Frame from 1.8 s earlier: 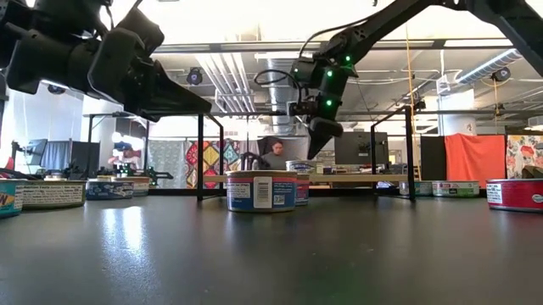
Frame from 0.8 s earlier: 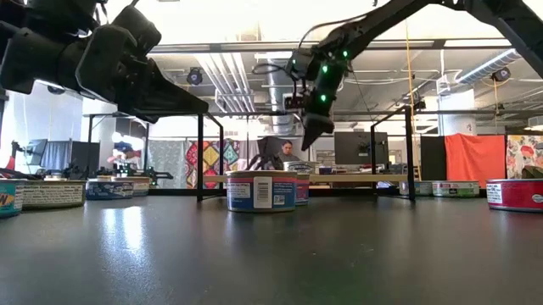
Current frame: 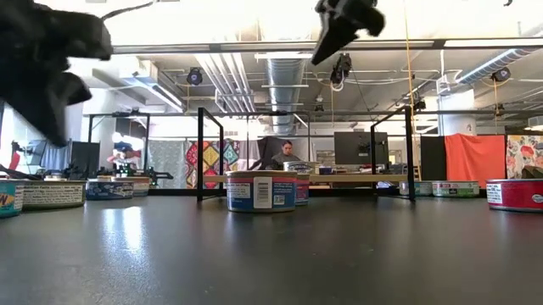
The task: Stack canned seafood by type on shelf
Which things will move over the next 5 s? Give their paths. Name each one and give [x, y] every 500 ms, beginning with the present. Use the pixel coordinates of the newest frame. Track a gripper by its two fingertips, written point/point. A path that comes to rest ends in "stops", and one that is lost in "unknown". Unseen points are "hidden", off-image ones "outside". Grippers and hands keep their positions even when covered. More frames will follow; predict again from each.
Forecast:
olive green albacore tuna can: [49, 194] [49, 194] [96, 198] [143, 202] [181, 205] [206, 208] [207, 207] [207, 206] [207, 206] [208, 206] [218, 206]
left gripper: [63, 147]/[66, 143] [59, 167]/[64, 164] [84, 174]/[91, 170] [109, 182]/[118, 175] [119, 175]/[128, 168] [105, 148]/[113, 140] [134, 151]/[144, 145] [131, 139]/[144, 133] [138, 199]/[149, 187] [108, 215]/[132, 201] [153, 232]/[180, 196]
right gripper: [314, 65]/[312, 61] [367, 84]/[362, 80] [303, 129]/[299, 122] [238, 173]/[236, 163] [232, 194]/[229, 183] [312, 180]/[305, 172] [294, 180]/[287, 171] [311, 176]/[306, 169] [301, 195]/[295, 185] [288, 197]/[281, 184] [257, 212]/[258, 197]

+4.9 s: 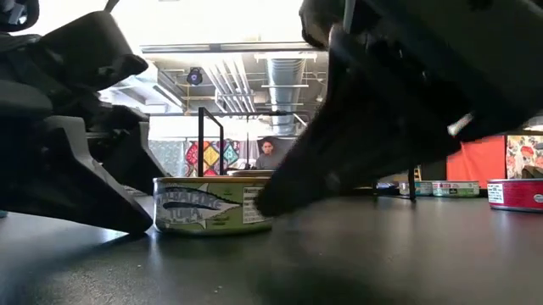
olive green albacore tuna can: [214, 206] [233, 207] [258, 207] [262, 206] [261, 206] [267, 205] [278, 204] [268, 204] [254, 204] [259, 204] [265, 204]
left gripper: [146, 230]/[174, 197] [183, 238]/[202, 195] [218, 235]/[217, 196] [213, 233]/[212, 200] [198, 231]/[202, 204] [210, 230]/[212, 207] [218, 231]/[220, 211] [198, 229]/[201, 211] [221, 224]/[210, 204] [212, 220]/[207, 203] [196, 212]/[197, 198]
right gripper: [260, 212]/[260, 197] [249, 213]/[253, 198] [285, 221]/[286, 202] [295, 221]/[296, 203] [296, 218]/[297, 203] [291, 215]/[293, 201] [296, 213]/[299, 202] [288, 216]/[294, 206] [248, 219]/[260, 207] [255, 224]/[275, 203] [264, 225]/[293, 196]

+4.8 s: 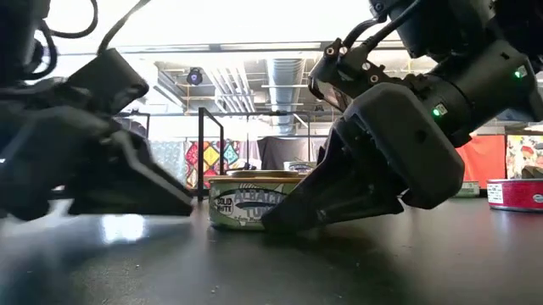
olive green albacore tuna can: [264, 204] [266, 204] [269, 205] [271, 205] [279, 155] [286, 105] [291, 70] [289, 99] [297, 144] [298, 152] [298, 152]
left gripper: [191, 212]/[193, 198] [203, 212]/[203, 198] [214, 212]/[213, 197] [226, 212]/[222, 197] [196, 159]/[193, 147] [166, 107]/[163, 98] [144, 57]/[141, 51] [153, 20]/[149, 15] [170, 24]/[171, 2] [178, 32]/[178, 12] [189, 34]/[199, 16]
right gripper: [264, 225]/[293, 197] [263, 225]/[293, 196] [263, 226]/[293, 195] [262, 226]/[293, 195] [272, 170]/[306, 151] [282, 113]/[319, 107] [289, 74]/[326, 76] [290, 106]/[307, 97] [296, 148]/[309, 140] [296, 155]/[311, 148] [299, 156]/[311, 149]

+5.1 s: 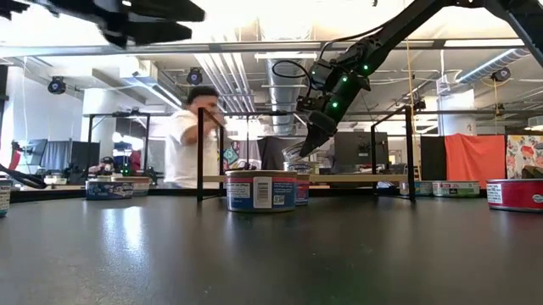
left gripper: [192, 34]/[204, 16] [254, 61]/[269, 53] [283, 96]/[289, 91] [301, 116]/[315, 113] [304, 137]/[318, 132] [301, 145]/[316, 140] [299, 145]/[314, 140] [301, 144]/[316, 140] [303, 142]/[317, 139] [311, 137]/[322, 134] [309, 143]/[322, 139]

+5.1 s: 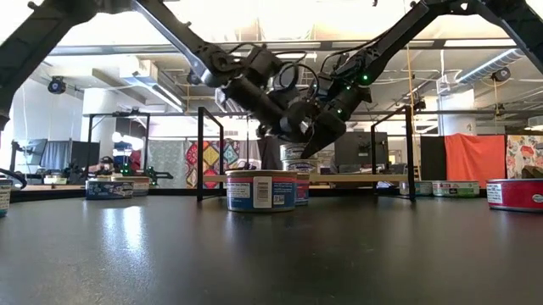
left gripper: [309, 144]/[322, 140] [312, 145]/[324, 141] [308, 145]/[322, 141] [307, 146]/[318, 142] [306, 146]/[315, 142] [305, 121]/[311, 117] [285, 98]/[288, 95] [260, 78]/[260, 74] [243, 68]/[243, 64] [241, 49]/[240, 45] [210, 55]/[215, 55]
right gripper: [301, 158]/[310, 151] [309, 158]/[316, 151] [309, 158]/[315, 151] [310, 155]/[314, 148] [311, 144]/[313, 139] [304, 137]/[306, 133] [299, 140]/[302, 137] [296, 147]/[299, 144] [296, 149]/[300, 147] [295, 118]/[298, 115] outside

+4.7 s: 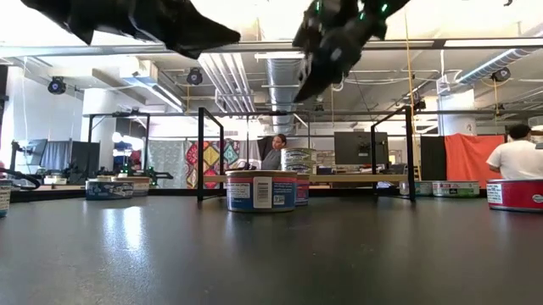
red can: [524, 195] [524, 195] [524, 195] [524, 195] [436, 197] [387, 197] hidden hidden hidden hidden hidden
green and white Bumble Bee can: hidden hidden hidden hidden [529, 198] [487, 201] [424, 207] [382, 213] [383, 211] [381, 208] [378, 207]
left gripper: [239, 39]/[238, 34] [191, 66]/[199, 69] [143, 92]/[159, 104] [136, 129]/[146, 127] [182, 135]/[190, 127] [245, 208]/[254, 191] [293, 244]/[298, 218] [295, 244]/[311, 215] [288, 235]/[316, 206] [309, 227]/[328, 196] [308, 227]/[332, 195]
right gripper: [294, 103]/[298, 99] outside outside outside [519, 161]/[514, 156] [535, 194]/[523, 180] [504, 192]/[486, 159] [498, 209]/[444, 147] [512, 248]/[433, 166] [468, 241]/[416, 155] [458, 236]/[417, 154]

